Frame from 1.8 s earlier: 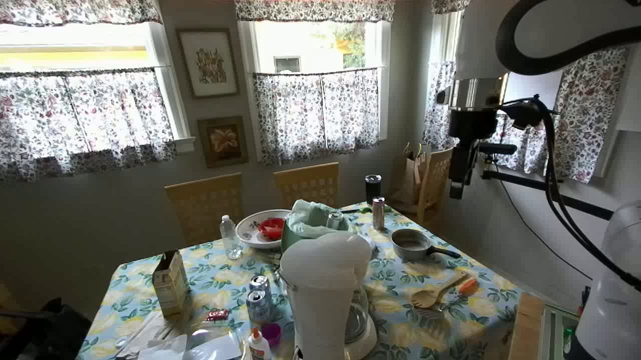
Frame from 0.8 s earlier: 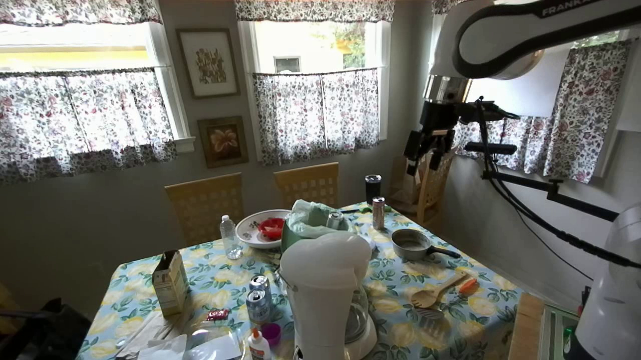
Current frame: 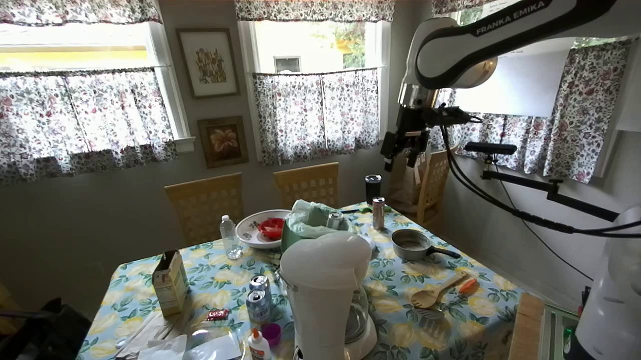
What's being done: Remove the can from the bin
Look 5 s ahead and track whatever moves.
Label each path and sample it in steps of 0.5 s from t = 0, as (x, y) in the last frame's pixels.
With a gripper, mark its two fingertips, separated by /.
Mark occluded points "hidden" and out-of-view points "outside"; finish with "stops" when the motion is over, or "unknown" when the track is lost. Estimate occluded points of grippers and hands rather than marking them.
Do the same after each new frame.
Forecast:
gripper: (411, 166)/(389, 171) (401, 167)/(377, 170) (382, 169)/(362, 175) (377, 171)/(359, 179) (370, 171)/(353, 178) (357, 185)/(344, 194) (350, 190)/(342, 201) (344, 199)/(337, 211) (339, 207)/(332, 220) (336, 211)/(331, 221) (332, 214)/(330, 218)

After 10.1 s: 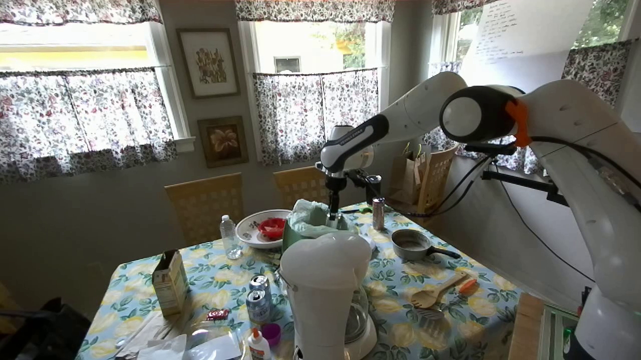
tall silver can: (333, 231) (333, 231) (331, 228) (330, 222) (337, 206) (356, 200) (371, 206) (379, 223) (381, 235) (379, 245) (377, 249)
gripper: (332, 209)/(333, 219) (332, 213)/(334, 221) (332, 214)/(334, 221) (331, 204)/(331, 211) (339, 184)/(337, 190) (357, 174)/(354, 181) (373, 182)/(371, 190) (379, 202)/(379, 210) (383, 216)/(383, 225) (381, 225)/(380, 235) (376, 230)/(376, 240)

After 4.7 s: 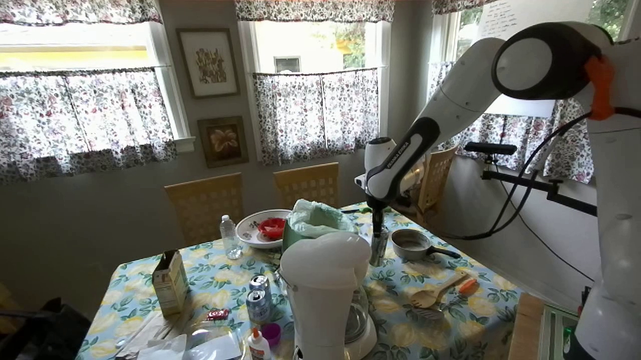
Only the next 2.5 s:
gripper: (378, 226)/(378, 236) (375, 231)/(376, 241) (375, 230)/(376, 242) (372, 224)/(373, 239) (375, 210)/(373, 225) (382, 205)/(376, 217)

